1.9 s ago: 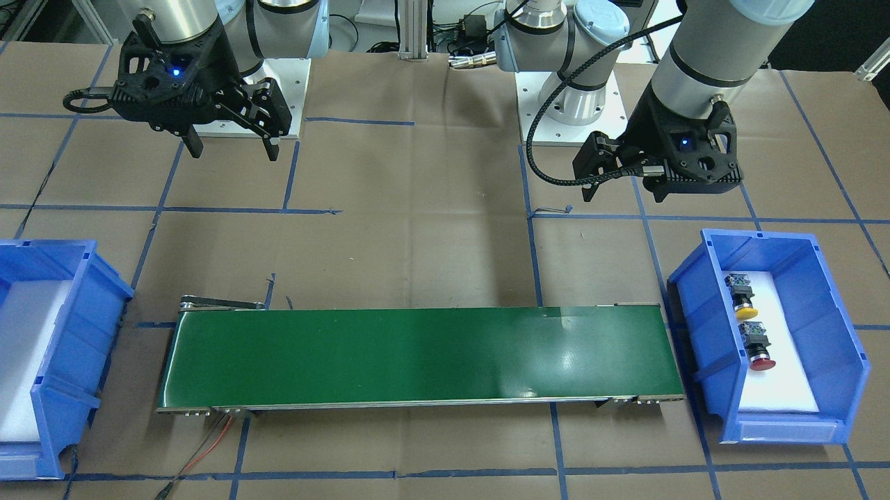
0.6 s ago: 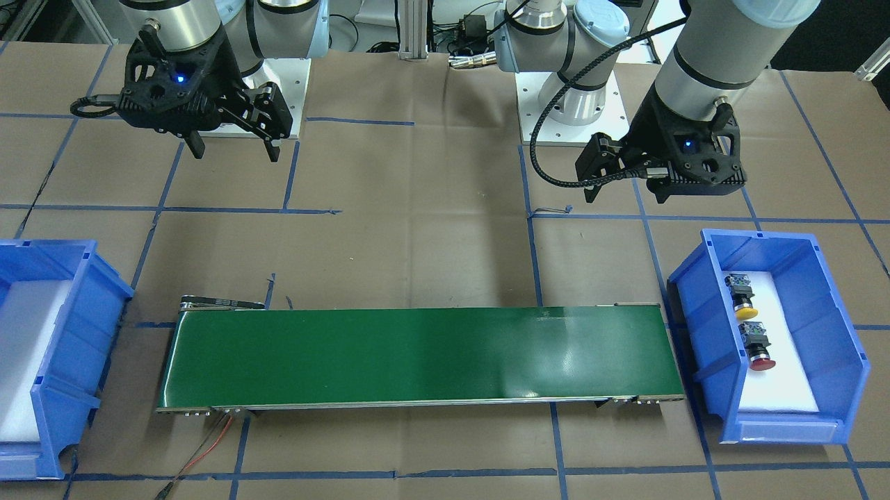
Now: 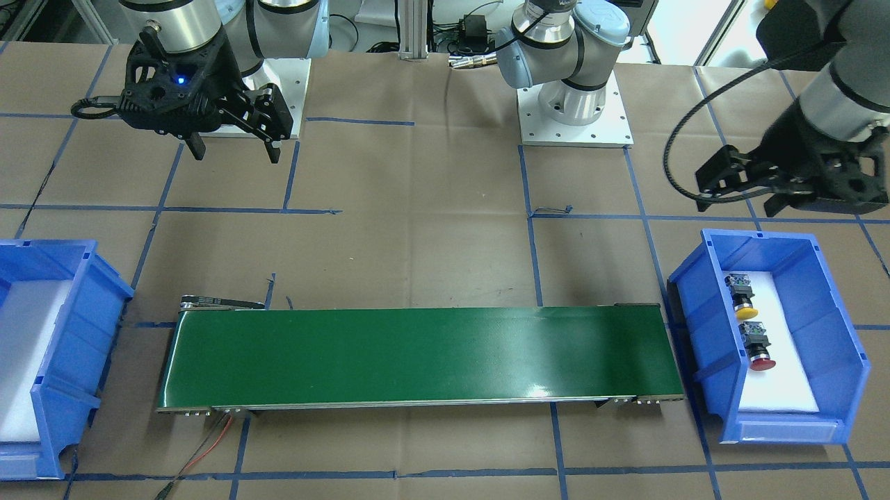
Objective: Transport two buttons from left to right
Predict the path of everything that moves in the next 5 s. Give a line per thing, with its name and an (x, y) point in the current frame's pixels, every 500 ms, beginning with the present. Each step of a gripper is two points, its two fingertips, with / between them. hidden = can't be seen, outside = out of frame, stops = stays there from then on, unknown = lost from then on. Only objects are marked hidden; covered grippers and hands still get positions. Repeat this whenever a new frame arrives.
yellow push button: (741, 296) (741, 296) (741, 296) (741, 296) (741, 296) (742, 296) (754, 293) (765, 291) (797, 280) (804, 284) (734, 306)
robot's left gripper: (760, 211)/(698, 207) (843, 217)/(789, 212) (831, 239)/(781, 237) (793, 262)/(745, 261) (777, 284)/(730, 283) (768, 295)/(723, 294) (760, 298)/(721, 297) (758, 300)/(737, 299) (801, 285)/(778, 285) (817, 286)/(792, 285) (740, 309)/(716, 311)

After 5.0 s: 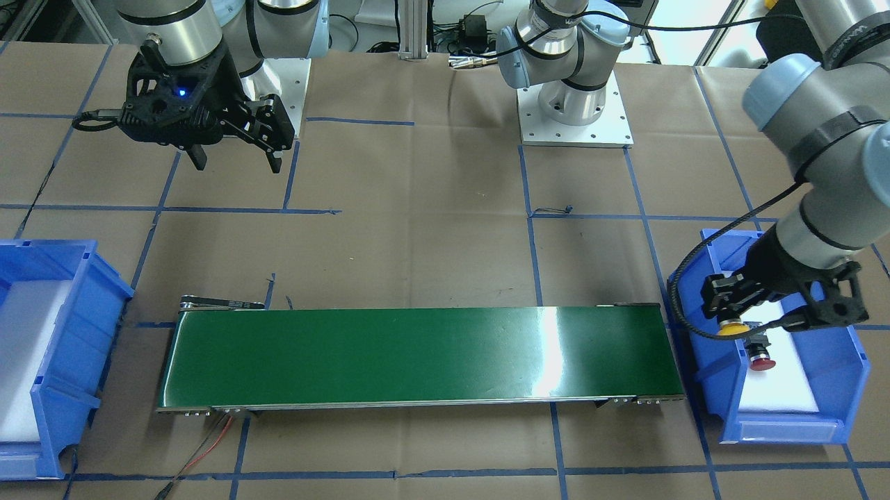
yellow push button: (727, 308) (650, 342) (609, 357) (597, 357) (585, 357) (572, 356) (559, 356) (545, 357) (532, 357) (518, 357) (504, 358)
robot's left gripper: (732, 311)/(708, 314) (646, 349)/(623, 355) (615, 350)/(593, 355) (624, 348)/(589, 356) (654, 335)/(600, 347) (712, 286)/(652, 294) (779, 280)/(720, 284) (828, 283)/(772, 280) (828, 305)/(774, 302) (803, 324)/(753, 321) (784, 335)/(737, 333)

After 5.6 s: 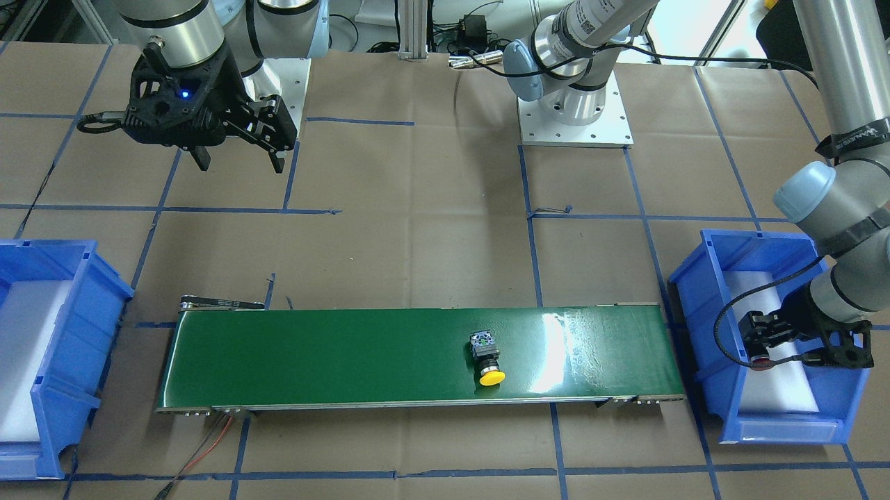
yellow push button: (487, 358) (473, 358) (458, 358) (443, 359) (429, 360) (415, 360) (401, 360) (387, 360) (371, 360) (356, 360) (342, 361)
red push button: (756, 346) (776, 348) (814, 306) (789, 305) (749, 311) (696, 324) (644, 337) (632, 346) (624, 348) (614, 349) (603, 350)
robot's left gripper: (775, 341)/(736, 340) (778, 345)/(756, 344) (817, 307)/(793, 306) (811, 291)/(786, 290) (731, 301)/(706, 304) (664, 304)/(640, 308) (648, 322)/(625, 325) (638, 337)/(616, 339) (639, 340)/(616, 342) (673, 340)/(620, 345) (680, 282)/(622, 288)
robot's right gripper: (278, 168)/(210, 166) (277, 167)/(208, 165) (276, 167)/(207, 165) (276, 167)/(207, 165) (276, 168)/(207, 166) (276, 178)/(206, 176) (278, 186)/(209, 184) (282, 192)/(216, 190) (284, 194)/(219, 192) (289, 224)/(225, 222) (297, 260)/(234, 259)

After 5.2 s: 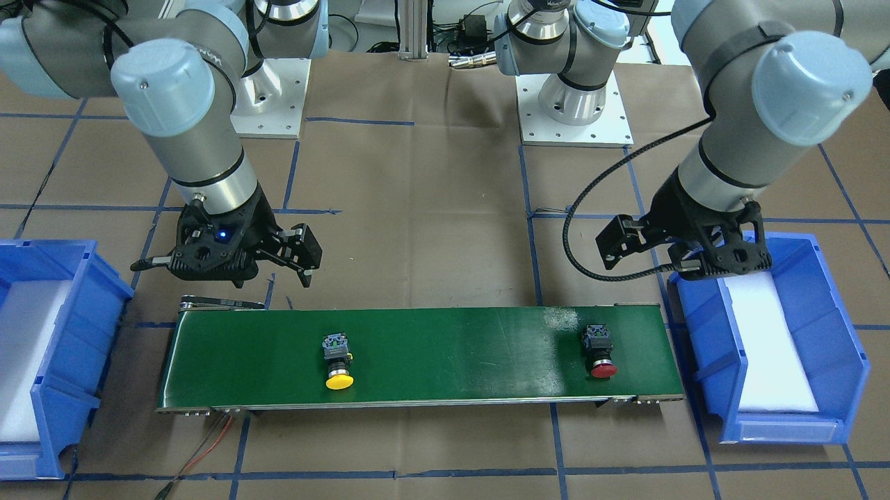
yellow push button: (337, 361) (323, 361) (309, 361) (296, 362) (273, 363) (198, 362) hidden hidden hidden (37, 324) (44, 323)
red push button: (599, 350) (586, 351) (573, 351) (559, 351) (546, 351) (532, 352) (519, 353) (505, 353) (491, 354) (478, 354) (465, 354)
robot's left gripper: (667, 258)/(607, 265) (634, 218)/(572, 223) (635, 206)/(573, 211) stops
robot's right gripper: (305, 281)/(244, 281) (312, 329)/(254, 330) (313, 351)/(256, 351) (316, 354)/(260, 353) (295, 351)/(259, 350) (231, 348)/(203, 347) (51, 326)/(16, 325) outside (31, 316)/(4, 316) (64, 314)/(40, 313) (69, 310)/(42, 310)

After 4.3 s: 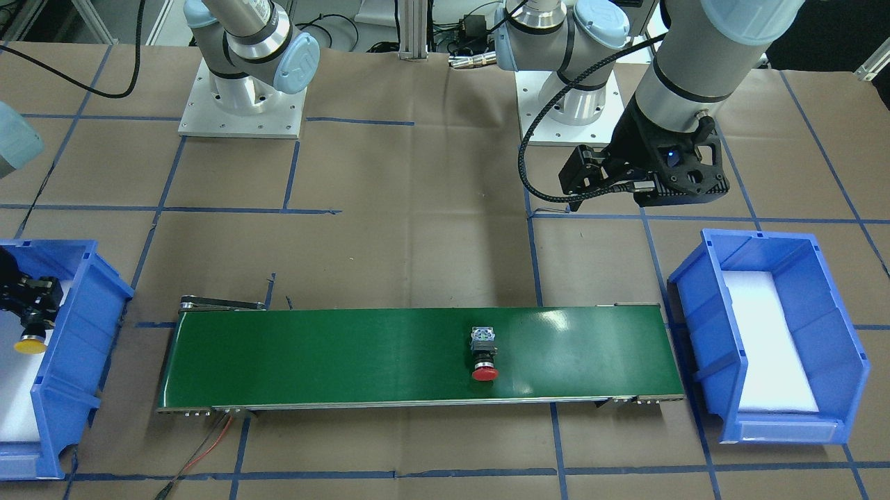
red push button: (483, 354) (469, 354) (456, 354) (441, 355) (425, 355) (410, 356) (396, 356) (381, 356) (366, 356) (351, 357) (335, 357)
robot's right gripper: (54, 317)/(28, 317) (69, 310)/(45, 310) (74, 309)/(22, 308) (12, 311)/outside (19, 295)/outside (160, 290)/(91, 284) (246, 282)/(179, 277) (252, 283)/(186, 279) (259, 285)/(195, 281) (263, 288)/(200, 285) (273, 302)/(212, 299)

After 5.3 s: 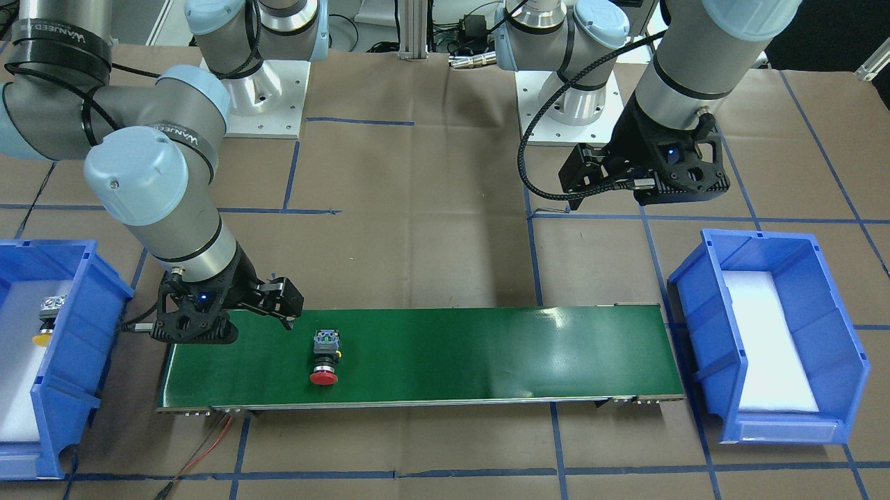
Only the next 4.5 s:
red push button: (325, 357) (311, 357) (296, 358) (281, 359) (269, 359) (216, 360) (99, 361) hidden hidden hidden
robot's right gripper: (288, 321)/(228, 321) (295, 335)/(237, 334) (297, 337)/(240, 336) (300, 341)/(244, 340) (294, 348)/(249, 347) (266, 348)/(241, 348) (138, 351)/(107, 351) outside (0, 352)/outside (4, 373)/outside

